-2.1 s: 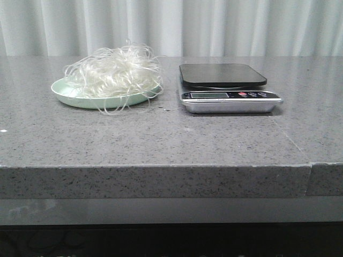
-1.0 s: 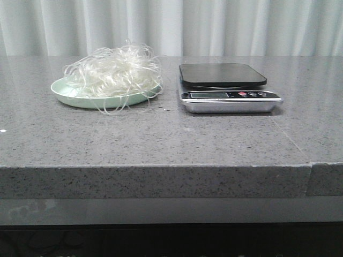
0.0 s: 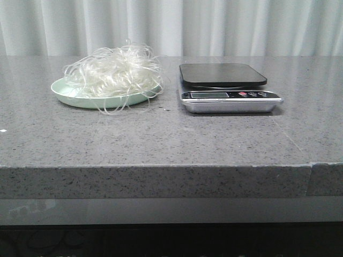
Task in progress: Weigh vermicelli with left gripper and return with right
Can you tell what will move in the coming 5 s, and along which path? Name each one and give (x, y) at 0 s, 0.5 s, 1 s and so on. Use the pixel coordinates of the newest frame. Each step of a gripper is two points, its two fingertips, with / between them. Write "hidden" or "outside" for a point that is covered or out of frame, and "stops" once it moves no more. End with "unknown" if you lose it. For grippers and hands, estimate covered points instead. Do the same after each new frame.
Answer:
white vermicelli bundle: (116, 74) (116, 74) (116, 74) (116, 74) (119, 73) (124, 61) (136, 16) (193, 3) (220, 32) (219, 50) (218, 54)
left gripper: outside outside (50, 35)/(97, 23) (64, 77)/(108, 59) (74, 88)/(111, 72) (81, 79)/(101, 73) outside outside (199, 16)/(219, 14) (190, 15)/(218, 9) (177, 14)/(217, 1)

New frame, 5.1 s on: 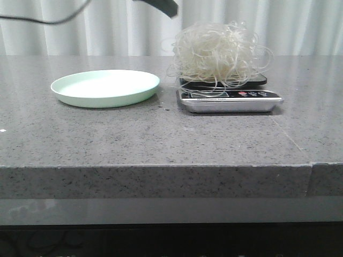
right gripper: outside outside outside outside outside outside outside outside outside (211, 63)/(226, 54) (224, 34)/(234, 30)

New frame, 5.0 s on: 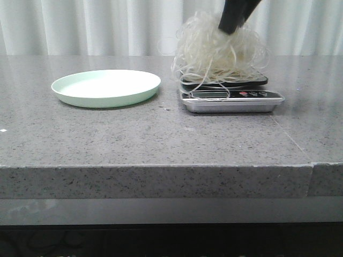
white vermicelli bundle: (220, 50) (189, 30) (118, 43) (107, 57) (108, 65) (102, 70) (94, 74) stops
right gripper: (225, 33)/(235, 29) outside outside (104, 20)/(116, 19) (103, 33)/(120, 30) outside outside outside outside outside outside

